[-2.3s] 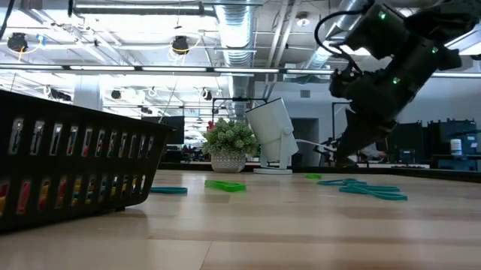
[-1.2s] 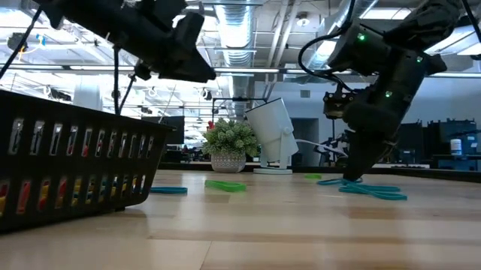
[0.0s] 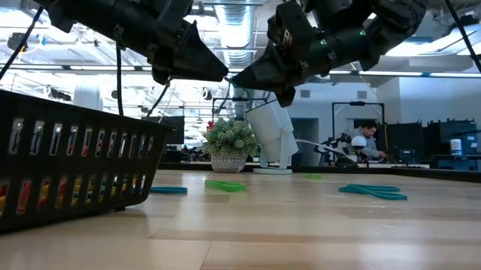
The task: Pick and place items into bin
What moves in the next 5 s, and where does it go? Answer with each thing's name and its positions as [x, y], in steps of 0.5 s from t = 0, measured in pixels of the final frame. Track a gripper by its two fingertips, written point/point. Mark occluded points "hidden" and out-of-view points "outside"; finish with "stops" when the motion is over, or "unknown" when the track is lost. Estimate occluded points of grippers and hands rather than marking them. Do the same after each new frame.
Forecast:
teal rubber band: [238, 99] [237, 99] [237, 100] [235, 101] hidden [54, 116] [54, 138] [54, 154] stops
teal rubber band: [374, 194] [374, 194] [374, 194] [374, 194] [374, 194] [374, 194] [374, 194] [374, 194] [374, 194] [331, 120] [257, 64]
robot's left gripper: [224, 76]/[228, 71] [229, 75]/[234, 70] [220, 92]/[220, 92] [216, 17]/[216, 17] outside [71, 101]/[71, 101] [27, 125]/[18, 118] [114, 40]/[112, 24] [173, 21]/[176, 9] [193, 38]/[197, 31] [240, 40]/[244, 34]
robot's right gripper: [233, 82]/[233, 82] [229, 70]/[229, 70] [229, 71]/[229, 74] [253, 50]/[252, 57] [300, 64]/[295, 71] [294, 63]/[290, 70] [351, 122]/[342, 126] [363, 153]/[352, 155] [359, 189]/[351, 189] [314, 106]/[314, 106] [252, 40]/[252, 40]

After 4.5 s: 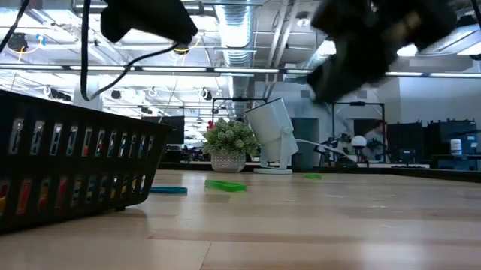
teal rubber band: [331, 120] [257, 64] [238, 84] [219, 90] [39, 73] hidden hidden hidden hidden hidden hidden
robot's left gripper: [193, 38]/[197, 31] [240, 40]/[244, 34] [237, 67]/[238, 65] [215, 66]/[215, 66] [56, 64]/[56, 64] outside [104, 49]/[96, 41] [183, 82]/[182, 79] [171, 175]/[165, 175] [181, 191]/[176, 192] [144, 152]/[144, 152]
robot's right gripper: [314, 106]/[314, 106] [252, 40]/[252, 40] [236, 58]/[236, 58] [254, 56]/[251, 62] [271, 68]/[267, 74] [271, 69]/[267, 75] [273, 78]/[269, 83] [277, 95]/[274, 99] [292, 107]/[288, 110] [315, 146]/[315, 144] [321, 160]/[321, 160]

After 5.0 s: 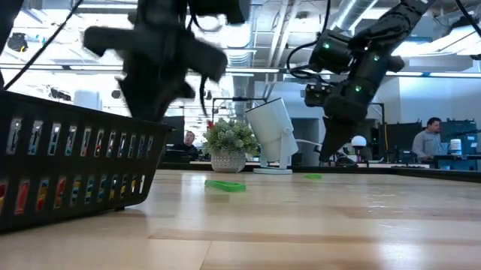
teal rubber band: hidden [149, 64] [104, 65] [59, 66] hidden hidden hidden hidden hidden hidden hidden
green rubber band: [313, 176] [313, 176] [313, 176] [313, 176] [310, 176] [310, 175] [301, 167] [279, 92] [280, 98] [281, 84] [284, 66]
robot's left gripper: [144, 152]/[144, 152] [153, 9]/[153, 9] [6, 23]/[6, 23] [30, 34]/[30, 34] [27, 45]/[2, 21] [188, 48]/[195, 44] [214, 76]/[225, 76] [228, 110]/[241, 113] [243, 92]/[256, 95] [249, 75]/[263, 76] [272, 63]/[287, 65]
robot's right gripper: [321, 160]/[321, 160] [314, 179]/[315, 178] [309, 165]/[310, 165] [319, 180]/[320, 178] [310, 174]/[310, 172] [310, 176]/[311, 175] [284, 160]/[284, 160] [275, 68]/[275, 68] [279, 72]/[279, 72] [271, 53]/[271, 53] [273, 52]/[273, 52]

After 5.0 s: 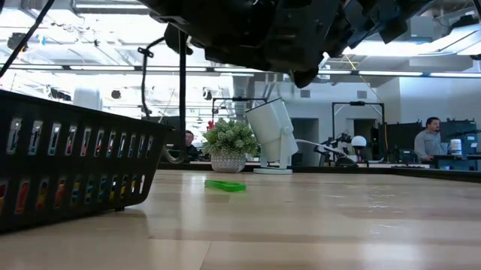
green rubber band: [284, 66] [283, 83] [301, 83] [284, 21] hidden [5, 39] [16, 77] [27, 115] [34, 138] stops
robot's left gripper: [272, 63]/[287, 65] [274, 66]/[289, 69] [286, 71]/[288, 71] outside outside [10, 68]/[10, 68] [12, 89]/[0, 79] outside [110, 84]/[113, 80] [185, 83]/[190, 78] [211, 94]/[218, 87]
robot's right gripper: [273, 52]/[273, 52] [277, 52]/[277, 52] [276, 55]/[276, 55] outside/[290, 5] [311, 19]/[307, 25] [308, 29]/[305, 34] [326, 75]/[318, 80] [280, 127]/[272, 130] [254, 142]/[247, 145] [248, 129]/[243, 134] [286, 52]/[280, 59]

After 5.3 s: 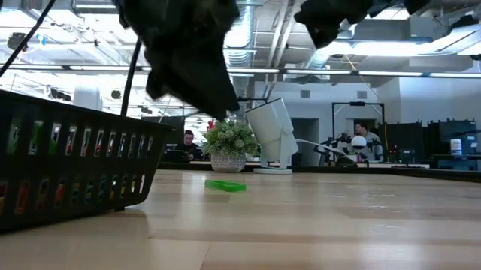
green rubber band: [225, 185] [225, 185] [223, 185] [81, 66] [34, 86] [59, 138] [53, 141] stops
robot's left gripper: [228, 115]/[237, 107] [235, 182]/[243, 185] [235, 191]/[235, 191] [163, 26]/[163, 26] [34, 77]/[34, 77] [40, 148]/[37, 148] [66, 80]/[61, 66] outside outside outside outside
robot's right gripper: [302, 12]/[296, 19] [303, 38]/[299, 45] [309, 54]/[305, 60] [326, 73]/[321, 78] [323, 74]/[319, 79] [322, 75]/[318, 80] [323, 73]/[319, 79] [330, 44]/[327, 51] outside outside outside

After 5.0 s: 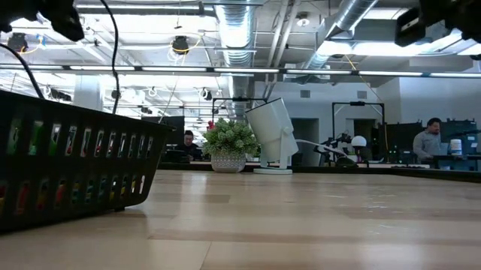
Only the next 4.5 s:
robot's left gripper: outside [99, 33]/[88, 23] [103, 52]/[94, 46] stops
robot's right gripper: outside outside/[398, 9] [404, 23]/[393, 31] [402, 51]/[392, 59] [403, 56]/[393, 63] stops

